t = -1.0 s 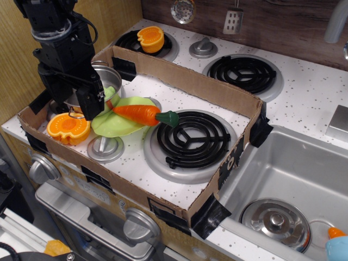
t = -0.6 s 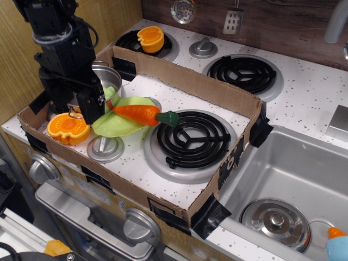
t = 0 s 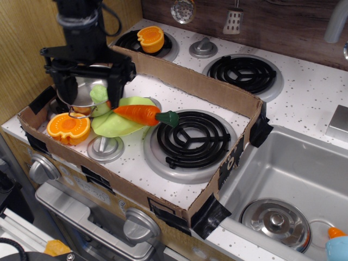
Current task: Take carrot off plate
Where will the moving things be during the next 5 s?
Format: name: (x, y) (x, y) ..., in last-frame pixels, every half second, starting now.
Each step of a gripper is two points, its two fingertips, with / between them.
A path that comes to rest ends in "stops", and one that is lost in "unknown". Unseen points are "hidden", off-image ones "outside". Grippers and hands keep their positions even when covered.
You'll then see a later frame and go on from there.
orange toy carrot: (146, 115) (146, 115) (146, 115) (146, 115) (146, 115) (145, 116) (141, 117) (149, 109) (182, 88) (190, 106) (178, 119)
black robot gripper: (70, 104)/(114, 107) (93, 89)/(140, 79) (119, 89)/(154, 70) (122, 104)/(151, 84) (129, 117)/(155, 97) (132, 127)/(155, 107) (135, 130)/(152, 113) (143, 122)/(160, 106) (174, 100)/(191, 85) (179, 117)/(201, 107) (164, 126)/(192, 128)

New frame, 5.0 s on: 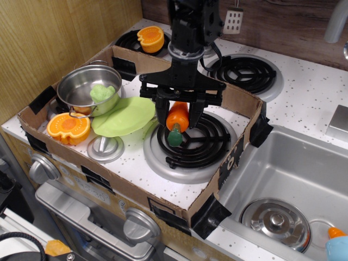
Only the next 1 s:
orange toy carrot: (178, 119) (185, 141) (189, 145)
black robot gripper: (164, 126)/(192, 128) (169, 145)/(200, 147) (171, 150)/(212, 153)

